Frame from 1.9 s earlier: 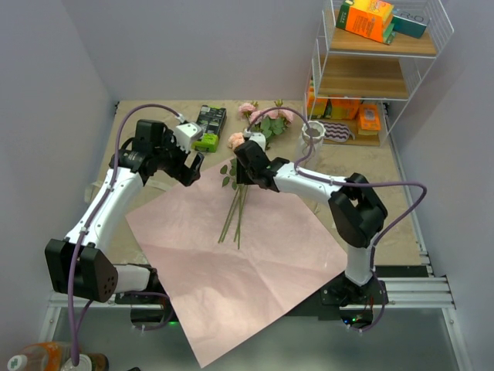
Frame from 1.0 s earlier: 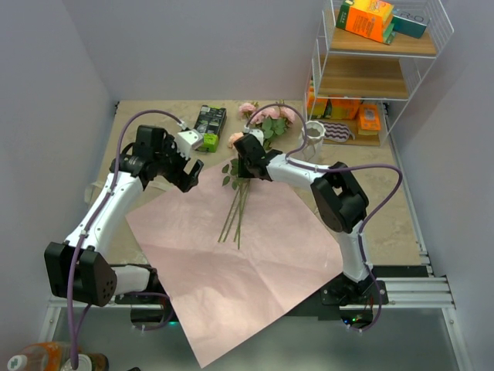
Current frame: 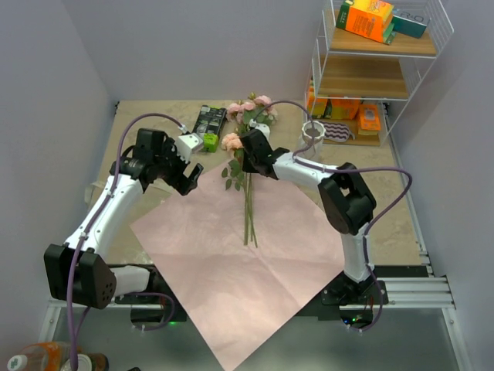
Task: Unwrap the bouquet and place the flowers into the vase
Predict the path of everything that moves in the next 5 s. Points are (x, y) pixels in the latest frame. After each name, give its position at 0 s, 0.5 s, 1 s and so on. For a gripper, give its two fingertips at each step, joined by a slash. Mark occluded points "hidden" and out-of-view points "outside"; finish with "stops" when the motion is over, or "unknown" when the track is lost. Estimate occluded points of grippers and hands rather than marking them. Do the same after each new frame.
pink rose stem with bud: (252, 162) (247, 147) (267, 177) (275, 197) (274, 197) (273, 196) (270, 197) (269, 131) (312, 55) (344, 36) (344, 39)
robot's left gripper: (177, 167)/(196, 185) (177, 167)/(196, 185) (177, 167)/(196, 184) (177, 164)/(196, 182) (177, 164)/(196, 182) (176, 164)/(195, 183) (176, 163)/(195, 181) (173, 149)/(193, 167) stops
robot's right gripper: (247, 165)/(248, 165) (244, 145)/(245, 145) (267, 179)/(268, 179) (269, 197)/(276, 196) (268, 199)/(279, 198) (268, 194)/(275, 193) (269, 192)/(269, 192) (266, 138)/(266, 138) (309, 47)/(310, 47) (348, 24)/(348, 24) (348, 30)/(348, 30)

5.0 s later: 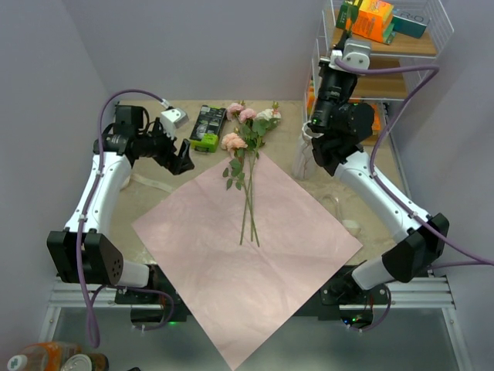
pink rose stem with bud: (345, 39) (334, 48) (327, 58) (326, 75) (326, 92) (324, 104) stops
robot's left gripper: (176, 150)/(194, 166) (171, 150)/(188, 165) (171, 150)/(188, 166) (170, 155)/(187, 171) (166, 155)/(185, 169) (165, 154)/(185, 168) (165, 155)/(185, 169) (164, 155)/(184, 169) (164, 158)/(184, 172) (164, 163)/(184, 177) (163, 162)/(183, 177)
robot's right gripper: (348, 29)/(349, 30) (336, 45)/(336, 45) (323, 69)/(324, 69) (309, 90)/(331, 91) (278, 121)/(299, 115) (281, 146)/(307, 138) (254, 172)/(279, 159) (249, 193)/(263, 188) (239, 186)/(252, 183) (238, 187)/(250, 185) (240, 190)/(251, 188)

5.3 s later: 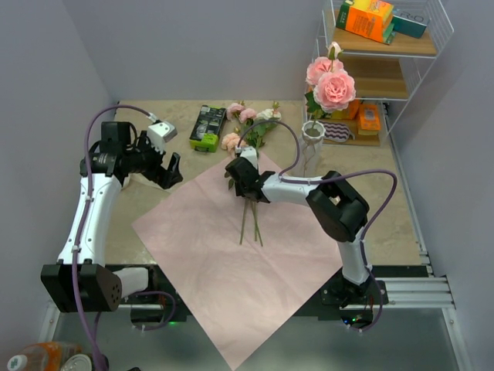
pink rose stem with bud: (323, 102) (323, 102) (323, 102) (323, 102) (323, 102) (323, 102) (323, 102) (323, 102) (323, 102) (323, 102) (340, 112)
white rose stem: (255, 166) (249, 161) (239, 162) (223, 170) (221, 186) (218, 202) (218, 206) (217, 206) (215, 206) (211, 166) (272, 115)
robot's left gripper: (162, 162)/(182, 178) (162, 165)/(182, 180) (161, 164)/(181, 180) (161, 163)/(181, 179) (151, 147)/(175, 160) (138, 145)/(164, 154) (136, 145)/(162, 154) (137, 145)/(161, 155) (136, 146)/(160, 156) (131, 138)/(157, 148) (123, 134)/(151, 142)
robot's right gripper: (242, 187)/(250, 186) (241, 183)/(245, 182) (242, 177)/(242, 177) (232, 193)/(232, 193) (235, 218)/(235, 218) (221, 225)/(231, 219) (211, 202)/(222, 196) (205, 201)/(212, 197) (209, 197)/(209, 197) (205, 171)/(205, 171) (250, 103)/(250, 102)

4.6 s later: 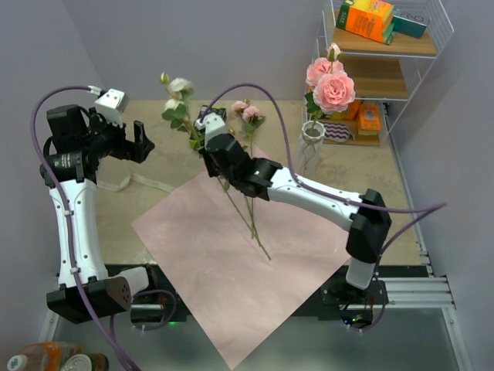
pink rose stem with bud: (323, 102) (342, 114) (357, 124) (357, 122) (357, 115) (357, 114) (357, 114) (357, 115) (360, 112) (362, 109) (362, 108)
white rose stem: (211, 160) (282, 108) (343, 59) (351, 28) (312, 35) (313, 35) (319, 31) (320, 44) (319, 65) (310, 74) (299, 78)
robot's left gripper: (126, 134)/(153, 144) (123, 134)/(151, 142) (127, 136)/(154, 144) (132, 139)/(157, 147) (136, 138)/(160, 149) (147, 143)/(166, 154) (148, 143)/(167, 155) (150, 144)/(168, 156) (150, 145)/(168, 157) (149, 145)/(167, 159) (142, 145)/(163, 156)
robot's right gripper: (208, 157)/(208, 156) (266, 90)/(267, 90) (355, 52)/(355, 52) (331, 17)/(331, 17) (310, 23)/(310, 23) (313, 24)/(313, 24) (322, 17)/(322, 17) (324, 29)/(324, 29) (318, 58)/(319, 58) (305, 90)/(324, 92) (282, 120)/(311, 116)

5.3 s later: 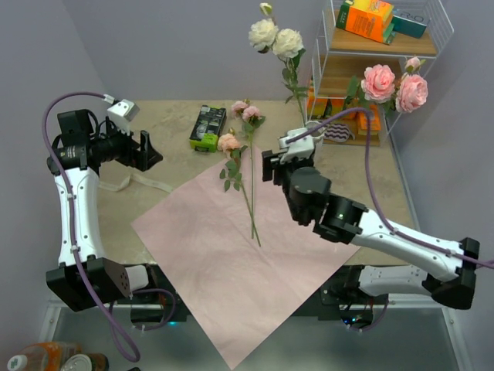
pink rose stem: (251, 162) (251, 162) (251, 162) (251, 161) (251, 156) (256, 146) (289, 105) (322, 65) (342, 41) (334, 46) (327, 54)
robot's left gripper: (140, 145)/(162, 156) (141, 148)/(162, 160) (142, 151)/(163, 164) (142, 153)/(163, 166) (142, 153)/(163, 166) (143, 153)/(164, 166) (144, 153)/(165, 166) (145, 153)/(165, 166) (147, 148)/(166, 159) stops
robot's right gripper: (266, 153)/(290, 147) (245, 176)/(262, 172) (243, 175)/(258, 172) (250, 172)/(262, 170) (254, 174)/(254, 174) (250, 158)/(250, 158) (249, 173)/(249, 173) (301, 59)/(301, 59) (345, 39)/(345, 39) (332, 46)/(332, 46) (328, 58)/(329, 58)

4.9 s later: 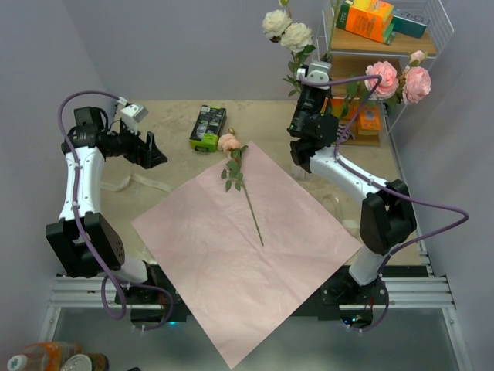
pink rose stem: (329, 50) (323, 66) (322, 85) (319, 80) (313, 77) stops
robot's right gripper: (329, 54)/(329, 54) (323, 81)/(323, 81) (313, 82)/(341, 86) (269, 127)/(303, 122) (228, 166)/(250, 154) (233, 173)/(252, 165) (240, 180)/(252, 176) (239, 182)/(249, 179) (236, 183)/(247, 179) (239, 187)/(247, 184) (241, 184)/(241, 184)

